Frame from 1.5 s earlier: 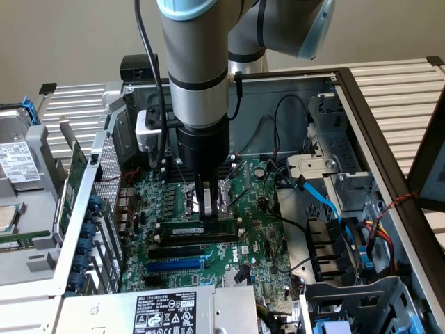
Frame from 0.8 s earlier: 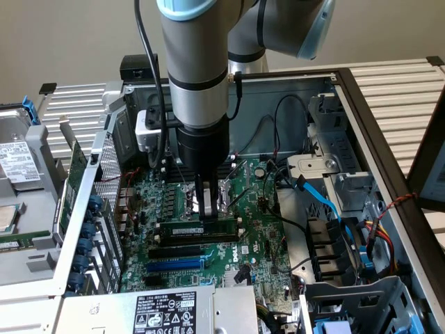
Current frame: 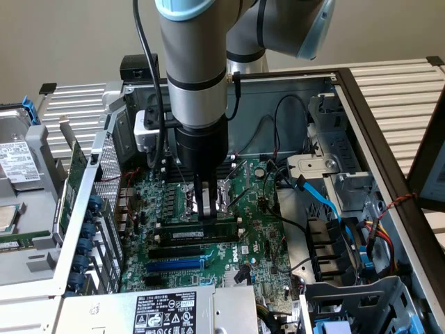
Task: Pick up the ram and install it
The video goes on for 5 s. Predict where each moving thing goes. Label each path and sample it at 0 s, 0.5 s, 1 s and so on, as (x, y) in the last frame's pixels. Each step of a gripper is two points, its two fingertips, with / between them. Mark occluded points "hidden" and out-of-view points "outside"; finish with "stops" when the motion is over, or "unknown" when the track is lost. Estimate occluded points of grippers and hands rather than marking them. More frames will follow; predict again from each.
black robot gripper: (209, 235)/(209, 225) (208, 231)/(208, 223) (208, 228)/(208, 220) (207, 224)/(207, 218) (207, 220)/(207, 217) (206, 218)/(206, 215) (205, 217)/(205, 214) (204, 217)/(204, 215) (203, 219)/(203, 216) (202, 220)/(202, 217) (200, 222)/(200, 219)

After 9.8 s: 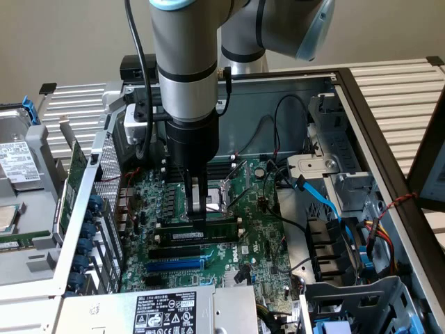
black robot gripper: (199, 229)/(199, 226) (199, 229)/(199, 226) (199, 230)/(199, 227) (199, 230)/(199, 227) (199, 230)/(199, 227) (198, 227)/(198, 224) (198, 222)/(198, 219) (197, 218)/(197, 215) stops

